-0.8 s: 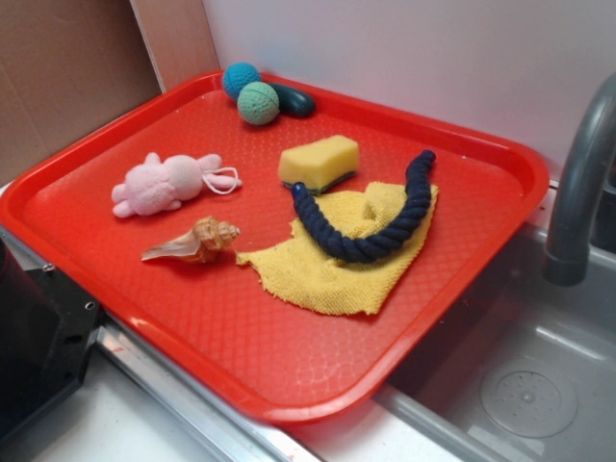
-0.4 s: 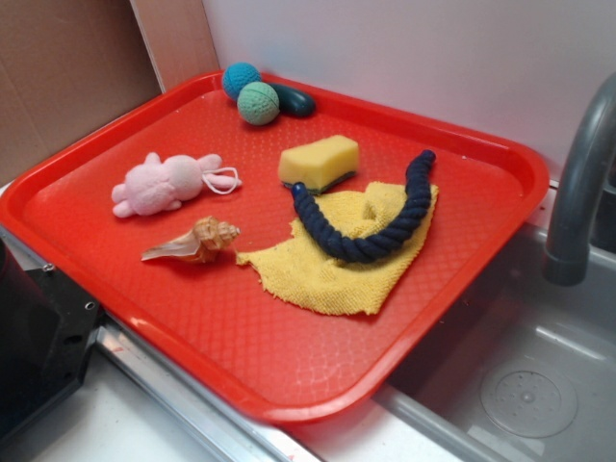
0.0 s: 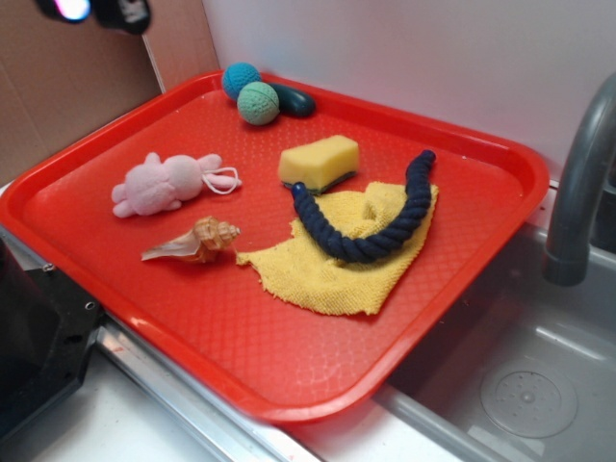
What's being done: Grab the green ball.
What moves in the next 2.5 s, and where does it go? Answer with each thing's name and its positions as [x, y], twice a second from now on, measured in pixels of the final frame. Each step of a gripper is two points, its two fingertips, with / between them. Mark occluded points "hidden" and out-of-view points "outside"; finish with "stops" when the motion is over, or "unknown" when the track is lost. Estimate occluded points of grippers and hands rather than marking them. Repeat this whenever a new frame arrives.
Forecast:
light green textured ball: [258, 103] [258, 103] [258, 103] [257, 104] [258, 106] [183, 47]
robot's right gripper: [100, 34]/[149, 43] [213, 77]/[257, 90] [238, 95]/[277, 115] [246, 114]/[282, 137] [250, 118]/[277, 133] [189, 70]/[212, 79]

